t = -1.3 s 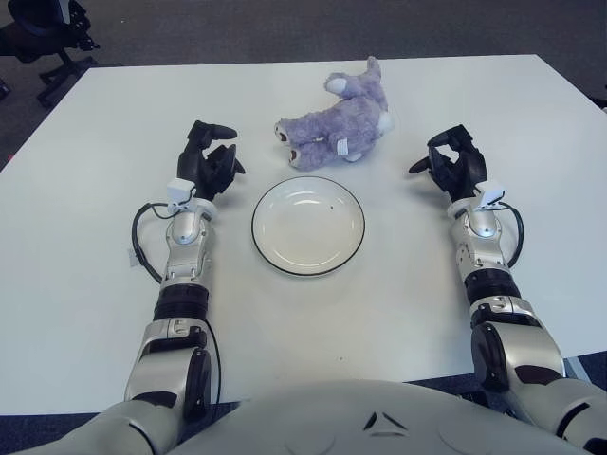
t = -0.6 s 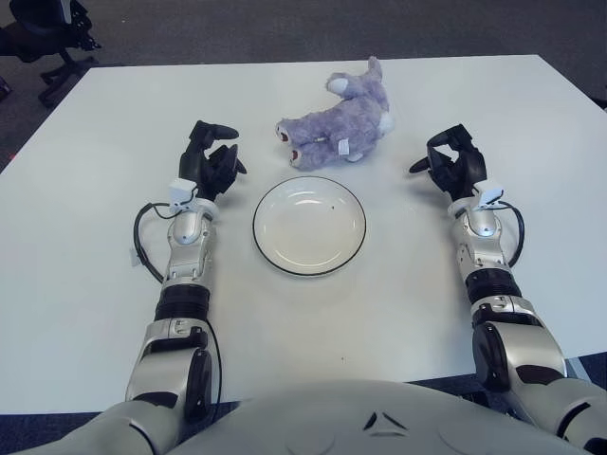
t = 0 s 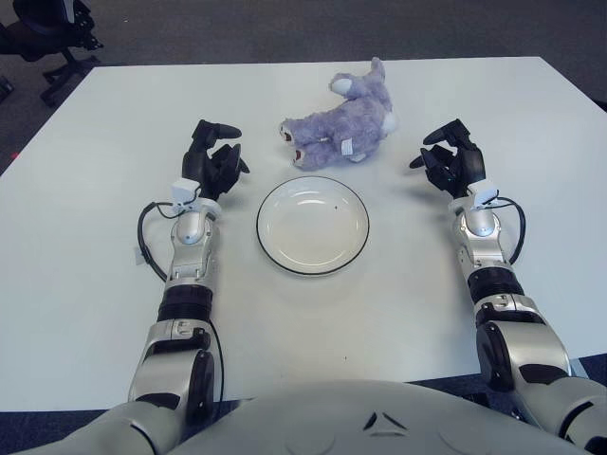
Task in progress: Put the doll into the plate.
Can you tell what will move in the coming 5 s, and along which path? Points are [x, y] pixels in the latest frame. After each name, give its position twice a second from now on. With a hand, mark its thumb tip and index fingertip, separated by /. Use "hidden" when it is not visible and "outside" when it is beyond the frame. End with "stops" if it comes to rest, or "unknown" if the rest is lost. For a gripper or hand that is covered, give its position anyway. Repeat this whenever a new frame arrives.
right robot hand: [421, 149]/[424, 142] [410, 154]/[417, 129] [398, 160]/[410, 116] [389, 162]/[405, 103] [388, 155]/[404, 89] [387, 147]/[403, 76] [379, 149]/[390, 80] [370, 153]/[373, 88] [364, 152]/[364, 91] [357, 152]/[355, 94] [352, 151]/[347, 95]

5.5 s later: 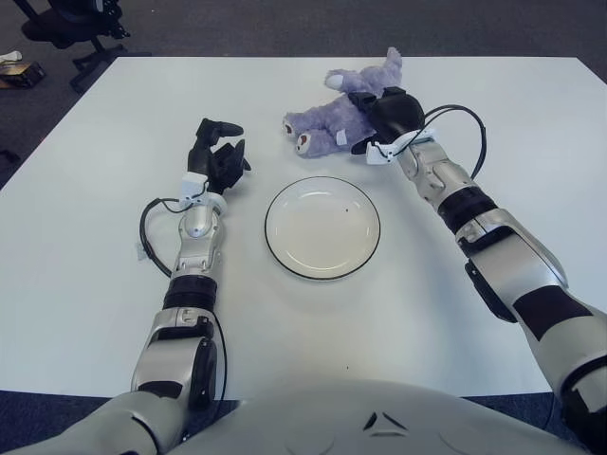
purple plush rabbit doll: [349, 113] [356, 110] [359, 111] [361, 112] [360, 117] [353, 122] [357, 111] [377, 86] [398, 64] [429, 71] [444, 79]
right robot hand: [351, 151]/[348, 96] [356, 151]/[356, 96] [362, 150]/[361, 102] [368, 150]/[366, 107] [370, 154]/[364, 109] [371, 158]/[364, 113] [372, 146]/[379, 102] [380, 118]/[408, 88] [390, 93]/[435, 77] [422, 94]/[459, 102] [436, 100]/[466, 118]

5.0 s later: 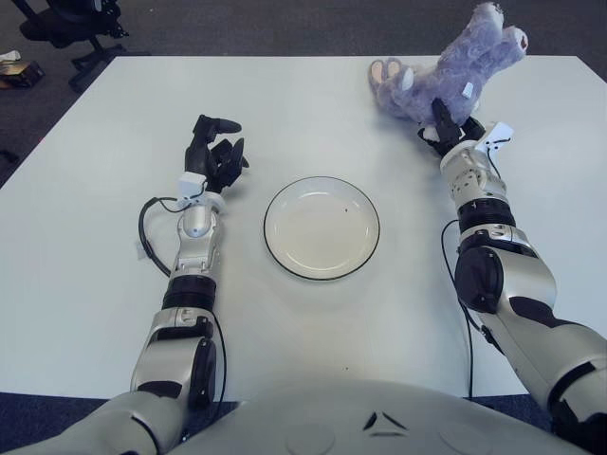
purple plush rabbit doll: [444, 79] [444, 89] [442, 107] [442, 130] [436, 137] [427, 132] [418, 123] [403, 117] [387, 111] [374, 115] [361, 121]
right robot hand: [436, 100]/[466, 118] [436, 113]/[469, 127] [436, 135]/[474, 140] [437, 168]/[484, 154] [440, 183]/[489, 154] [436, 174]/[480, 145] [429, 161]/[469, 135] [416, 151]/[452, 125] [404, 141]/[436, 115] [395, 144]/[425, 116] [388, 150]/[416, 120]

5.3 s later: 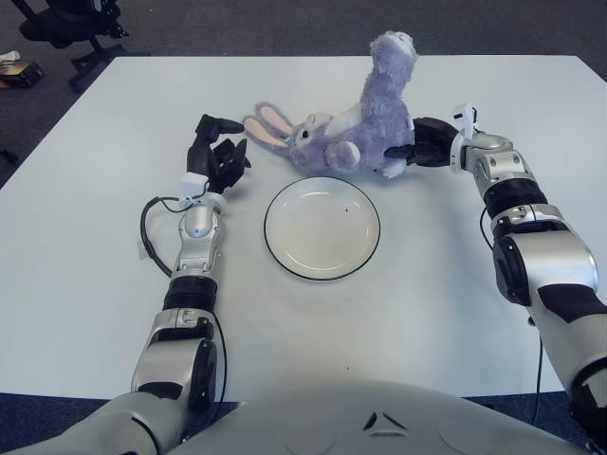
left robot hand: [246, 139]/[244, 128] [248, 140]/[247, 128] [277, 156]/[270, 131] [289, 173]/[284, 113] [299, 158]/[298, 94] [309, 148]/[310, 80] [317, 143]/[317, 76] [321, 142]/[321, 82] [323, 146]/[325, 92] [324, 151]/[327, 98] [325, 156]/[329, 105]

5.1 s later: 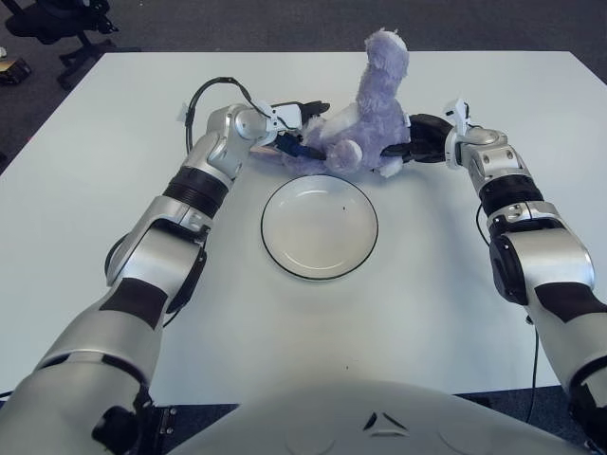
purple plush rabbit doll: [350, 127] [351, 126] [352, 124] [352, 123] [352, 123] [351, 123] [349, 122] [348, 122] [346, 121] [344, 119] [341, 117]
left robot hand: [325, 157]/[329, 106] [327, 158]/[330, 111] [328, 159]/[332, 116] [329, 163]/[331, 119] [331, 164]/[333, 118] [333, 164]/[335, 117] [335, 164]/[339, 117] [335, 163]/[336, 113] [333, 159]/[333, 111] [330, 154]/[329, 111] [326, 151]/[323, 110]
right robot hand: [380, 154]/[406, 119] [384, 150]/[408, 116] [387, 147]/[410, 113] [389, 144]/[411, 110] [390, 143]/[411, 109] [391, 141]/[411, 107] [392, 139]/[411, 105] [393, 138]/[410, 104] [393, 135]/[409, 103] [397, 136]/[408, 103] [404, 140]/[406, 104]

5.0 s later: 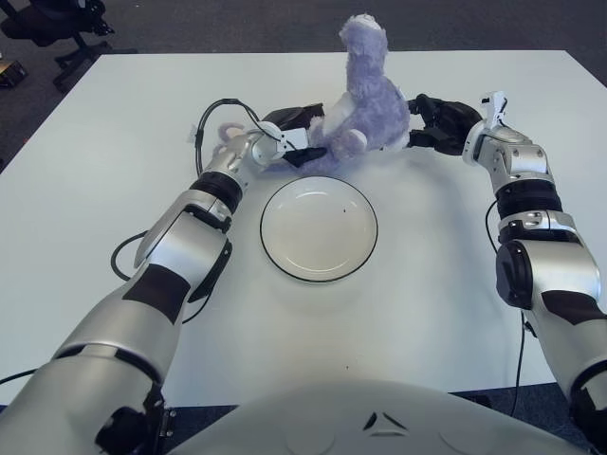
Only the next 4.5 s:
purple plush rabbit doll: [341, 117] [343, 118] [341, 117] [334, 116] [329, 113] [328, 102] [326, 100] [325, 101] [324, 112] [322, 127]
left robot hand: [326, 151]/[323, 110] [327, 152]/[323, 110] [324, 151]/[320, 110] [315, 148]/[311, 106] [301, 141]/[299, 94] [295, 131]/[292, 81] [290, 130]/[289, 75] [285, 132]/[287, 70] [284, 142]/[291, 79] [282, 157]/[293, 95]
right robot hand: [404, 140]/[406, 104] [414, 143]/[413, 105] [430, 139]/[430, 97] [430, 147]/[432, 107] [425, 157]/[428, 119] stops

